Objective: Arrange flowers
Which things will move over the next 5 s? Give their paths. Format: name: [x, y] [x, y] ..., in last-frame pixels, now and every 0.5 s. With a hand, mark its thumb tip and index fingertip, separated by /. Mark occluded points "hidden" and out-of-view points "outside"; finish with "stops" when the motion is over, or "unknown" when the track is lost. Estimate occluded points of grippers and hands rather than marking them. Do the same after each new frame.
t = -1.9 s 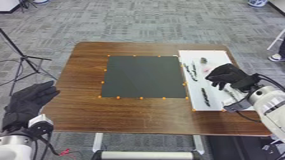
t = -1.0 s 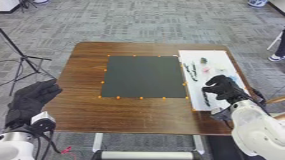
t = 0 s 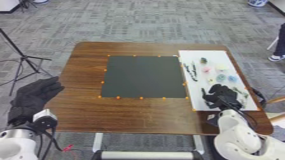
dark green leafy stem: [205, 97] [205, 97] [205, 97] [204, 97] [204, 97] [203, 97] [203, 97] [203, 97] [200, 90] [198, 80] [181, 73]
left hand: [42, 82]/[58, 77] [42, 81]/[58, 76] [42, 81]/[58, 76] [41, 81]/[57, 76] [40, 80]/[56, 76] [39, 81]/[55, 76] [38, 82]/[53, 77] [37, 83]/[52, 78] [35, 83]/[51, 78] [33, 84]/[49, 79] [32, 85]/[48, 79]
right hand: [203, 97]/[209, 92] [202, 97]/[208, 92] [201, 97]/[207, 91] [199, 96]/[205, 91] [198, 96]/[204, 91] [198, 96]/[202, 91] [198, 96]/[201, 91] [198, 96]/[201, 91] [196, 87]/[199, 83] [194, 76]/[196, 72] [177, 70]/[180, 66]

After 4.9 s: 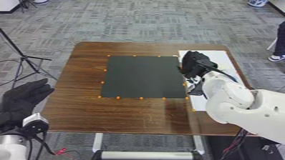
dark green leafy stem: [185, 74] [163, 66] [149, 66] [139, 70] [133, 78] [126, 84] [124, 87] [122, 90] [120, 93] [120, 96] [120, 97]
left hand: [32, 85]/[48, 80] [32, 84]/[48, 78] [35, 81]/[51, 76] [35, 79]/[52, 74] [36, 77]/[52, 73] [39, 75]/[55, 70] [41, 74]/[58, 70] [44, 73]/[60, 69] [41, 75]/[57, 72] [38, 78]/[54, 74] [36, 80]/[52, 76]
right hand: [182, 72]/[184, 67] [160, 64]/[162, 60] [145, 64]/[147, 60] [136, 67]/[138, 63] [130, 75]/[132, 71] [122, 81]/[124, 77] [120, 84]/[122, 80] [119, 87]/[121, 82] [118, 91]/[120, 88] [114, 97]/[119, 92] [112, 97]/[118, 90]

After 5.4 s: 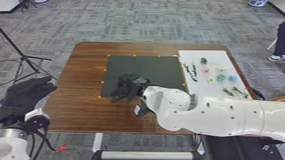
dark green leafy stem: [119, 97] [120, 99] [120, 100] [124, 98] [130, 93] [133, 90] [134, 89] [136, 89] [138, 89] stops
left hand: [36, 82]/[52, 77] [38, 78]/[54, 74] [40, 77]/[56, 73] [40, 76]/[57, 72] [42, 73]/[58, 69] [42, 73]/[58, 69] [42, 75]/[58, 71] [43, 77]/[59, 73] [43, 78]/[59, 74] [39, 79]/[55, 75] [37, 81]/[52, 77]
right hand: [111, 94]/[118, 87] [112, 103]/[118, 95] [112, 104]/[116, 97] [116, 99]/[118, 93] [122, 93]/[124, 88] [125, 88]/[125, 82] [124, 86]/[122, 76] [126, 85]/[123, 74] [133, 87]/[131, 80] [136, 87]/[136, 80] [136, 91]/[135, 84]

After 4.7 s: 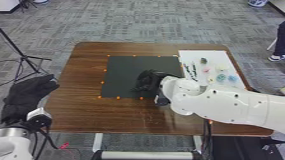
dark green leafy stem: [139, 89] [140, 90] [136, 92] [138, 92] [136, 93] [130, 94] [131, 93] [131, 91] [131, 90] [128, 93] [125, 95]
left hand: [38, 80]/[54, 76] [36, 82]/[51, 77] [36, 81]/[52, 77] [37, 83]/[53, 78] [37, 81]/[53, 76] [37, 80]/[53, 76] [36, 79]/[52, 74] [38, 77]/[54, 73] [38, 76]/[54, 72] [38, 74]/[54, 70] [39, 72]/[55, 68]
right hand: [137, 86]/[138, 80] [135, 94]/[133, 87] [126, 97]/[126, 92] [130, 94]/[131, 88] [128, 95]/[130, 90] [121, 94]/[121, 89] [122, 94]/[123, 89] [124, 91]/[126, 88] [125, 90]/[127, 86] [120, 91]/[124, 88] [115, 93]/[121, 89]

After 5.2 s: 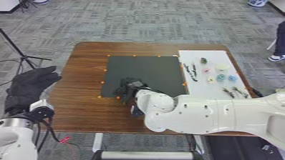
forked green sprig: [236, 96] [236, 96] [236, 96] hidden hidden [236, 96] [236, 96] [236, 96] [238, 97] [235, 94] [231, 88]
left hand: [40, 72]/[56, 67] [40, 72]/[56, 67] [43, 83]/[58, 79] [44, 83]/[59, 80] [45, 82]/[61, 77] [47, 86]/[63, 80] [47, 87]/[63, 82] stops
right hand: [114, 93]/[121, 88] [113, 92]/[117, 85] [124, 77]/[123, 70] [177, 63]/[170, 58] [207, 77]/[211, 71] [224, 84]/[231, 78] [228, 90]/[237, 84] [229, 94]/[237, 89] [229, 95]/[234, 90] [225, 92]/[230, 87] [222, 85]/[226, 80]

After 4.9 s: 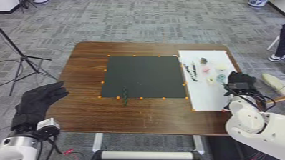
forked green sprig: [233, 90] [222, 79] [198, 72] [180, 69] [164, 70] [151, 73] [144, 78] [140, 82] [140, 83] [138, 86] [136, 87]
left hand: [47, 88]/[63, 82] [45, 89]/[61, 84] [45, 88]/[61, 83] [46, 87]/[62, 81] [48, 85]/[64, 80] [51, 82]/[67, 77] [55, 79]/[71, 75] [58, 79]/[74, 76] [59, 79]/[75, 75] [60, 78]/[76, 73] [60, 77]/[76, 73]
right hand: [224, 87]/[228, 82] [214, 76]/[217, 72] [192, 70]/[195, 66] [174, 67]/[177, 62] [158, 68]/[160, 63] [146, 72]/[148, 66] [139, 76]/[141, 70] [134, 80]/[137, 74] [134, 81]/[136, 75] [132, 83]/[134, 78] [131, 85]/[133, 79]

